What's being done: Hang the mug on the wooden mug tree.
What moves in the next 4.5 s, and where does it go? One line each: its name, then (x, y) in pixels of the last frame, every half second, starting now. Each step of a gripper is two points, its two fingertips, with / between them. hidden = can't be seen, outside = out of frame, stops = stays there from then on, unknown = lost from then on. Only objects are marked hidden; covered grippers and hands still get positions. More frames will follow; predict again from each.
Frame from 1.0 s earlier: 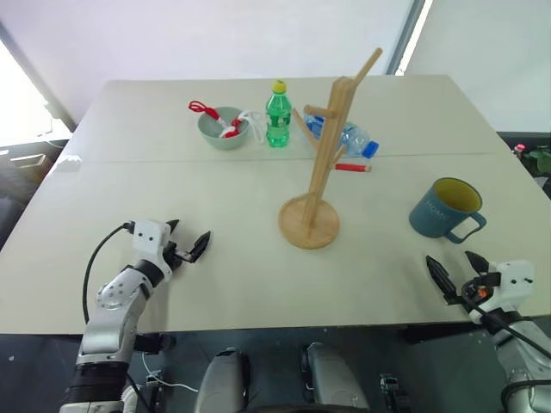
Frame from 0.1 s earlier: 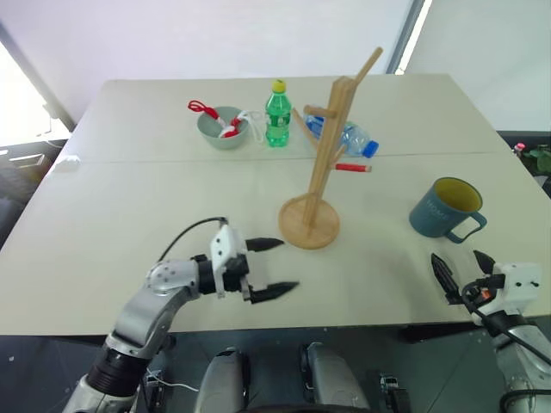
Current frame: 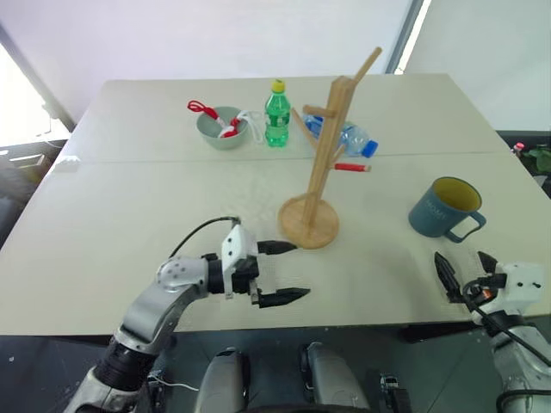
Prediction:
teal mug with yellow interior: (445, 208) (445, 208) (445, 208) (429, 213) (403, 221) (377, 229) (361, 216) (345, 207) (337, 203) (338, 203)
left gripper: (298, 247)/(311, 290) (308, 249)/(319, 296) (309, 249)/(322, 295) (303, 244)/(317, 288) (293, 236)/(308, 277) (283, 228)/(300, 266) (273, 213)/(289, 251) (269, 200)/(285, 239) (260, 193)/(279, 229) (244, 186)/(267, 215)
right gripper: (436, 252)/(479, 251) (448, 236)/(458, 235) (454, 230)/(458, 229) (442, 223)/(445, 221) (425, 214)/(428, 209) (408, 205)/(412, 198) (392, 186)/(393, 178) (373, 173)/(373, 164) (371, 169)/(382, 152) (392, 176)/(431, 137)

